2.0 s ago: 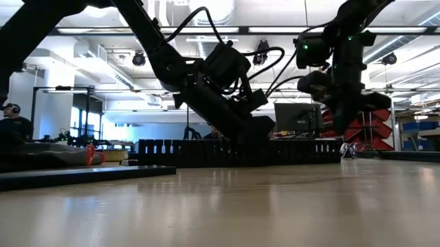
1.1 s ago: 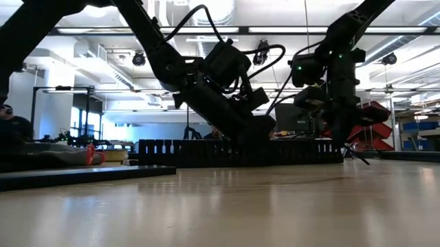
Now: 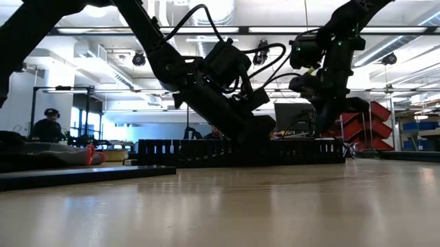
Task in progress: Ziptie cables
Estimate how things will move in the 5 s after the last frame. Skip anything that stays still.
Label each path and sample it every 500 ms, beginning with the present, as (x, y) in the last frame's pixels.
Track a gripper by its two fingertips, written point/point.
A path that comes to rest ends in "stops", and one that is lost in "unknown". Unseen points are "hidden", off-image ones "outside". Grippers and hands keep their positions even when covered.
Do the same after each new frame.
thin black cable: (338, 143) (338, 143) (338, 144) (339, 145) (341, 149) (343, 152) (345, 154) (345, 154) (352, 155) (359, 156) (360, 156)
right gripper: (315, 138)/(318, 139) (318, 140)/(322, 141) (321, 143)/(325, 143) (324, 143)/(329, 143) (328, 142)/(332, 142) (331, 140)/(336, 140) (334, 141)/(342, 142) (338, 148)/(352, 150) (339, 157)/(351, 159) (340, 163)/(348, 164) (346, 163)/(352, 164)

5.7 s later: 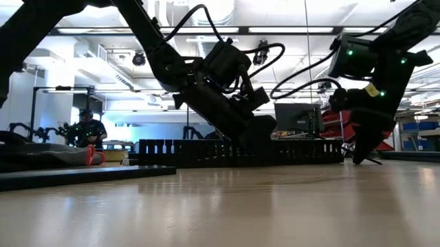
thin black cable: (362, 156) (371, 153) (384, 151) (377, 138) (384, 138) (387, 138) (389, 138) stops
left gripper: (272, 161)/(267, 156) (272, 161)/(267, 156) (272, 161)/(267, 156) (272, 161)/(267, 156) (268, 158)/(263, 154) (239, 113)/(236, 116) (200, 51)/(200, 64) (169, 2)/(171, 23) outside outside outside
right gripper: (355, 163)/(358, 164) (384, 163)/(388, 164) (417, 163)/(422, 164) (367, 132)/(373, 133) (332, 116)/(338, 118) (269, 98)/(276, 102) (193, 76)/(201, 86) (109, 62)/(117, 74) (14, 89)/(18, 95) (0, 158)/(0, 169) (0, 176)/(0, 188)

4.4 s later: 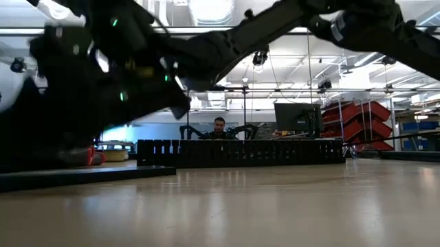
long flat black duct cover: (79, 177) (83, 178) (108, 181) (172, 187) (255, 183) (313, 174) stops
left gripper: outside outside outside (161, 26)/(167, 53) (163, 31)/(169, 58) (163, 34)/(169, 60) (165, 30)/(171, 55) (167, 27)/(173, 52) (168, 26)/(174, 51) stops
right gripper: (0, 154)/(0, 165) (0, 172)/(0, 184) (57, 181)/(66, 192) (204, 183)/(230, 195) (300, 162)/(345, 174) (292, 118)/(326, 129) (211, 83)/(224, 90) (154, 55)/(159, 61) outside outside outside

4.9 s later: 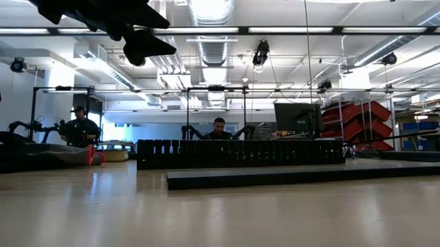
long flat black duct cover: (313, 174) (313, 174) (313, 174) (313, 174) (312, 174) (310, 174) (310, 173) (316, 167) (326, 136) (336, 105) (345, 80)
left gripper: (170, 25)/(177, 50) (170, 27)/(177, 52) (172, 28)/(179, 53) (180, 51)/(185, 72) (191, 78)/(192, 94) (203, 55)/(201, 78) (211, 39)/(208, 66) (214, 37)/(209, 63) (213, 52)/(204, 70) (212, 67)/(198, 77) (216, 82)/(200, 86)
right gripper: outside outside (210, 43)/(220, 21) (188, 89)/(201, 64) (192, 119)/(209, 98) (198, 149)/(214, 145) (204, 169)/(218, 175) (210, 167)/(223, 176) (223, 140)/(233, 147) (235, 114)/(244, 117) (247, 93)/(253, 94)

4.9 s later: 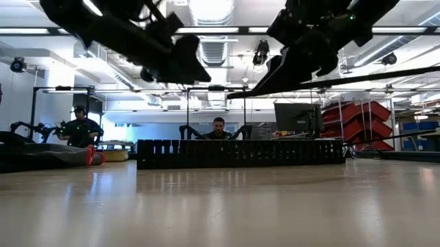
black slotted cable duct: (241, 153) (241, 153) (238, 153) (223, 153) (209, 153) (195, 154) stops
long flat black duct cover: (344, 81) (351, 78) (358, 78) (358, 84) (359, 91) (357, 102) (351, 118) (351, 132) (351, 138) (350, 139) (346, 139)
thin black cable: (391, 139) (391, 139) (389, 139) (375, 138) (362, 138) (349, 137) (345, 138) (348, 137) stops
left gripper: (211, 80)/(194, 82) (237, 93)/(223, 99) (254, 107)/(242, 116) (236, 127)/(227, 130) (217, 146)/(212, 144) (199, 161)/(197, 156) (192, 162)/(192, 156) (193, 162)/(195, 156) stops
right gripper: (245, 93)/(252, 94) (255, 94)/(261, 94) (263, 95)/(269, 95) (267, 99)/(273, 99) (271, 103)/(277, 103) (270, 112)/(278, 113) (262, 128)/(272, 130) (264, 133)/(274, 137) (266, 135)/(275, 140) stops

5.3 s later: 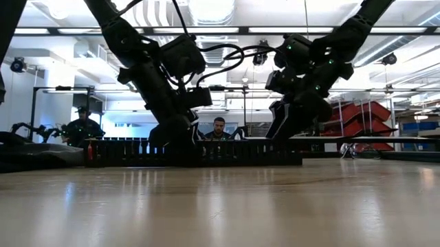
long flat black duct cover: (344, 139) (342, 139) (342, 138) (342, 137) (342, 137) (342, 137) (338, 135) (334, 134) (330, 132) (338, 133) (338, 133)
left gripper: (194, 162)/(197, 156) (194, 161)/(199, 154) (226, 145)/(222, 144) (244, 142)/(235, 141) (243, 155)/(235, 151) (238, 160)/(232, 155) (235, 161)/(230, 156) (233, 162)/(229, 156) stops

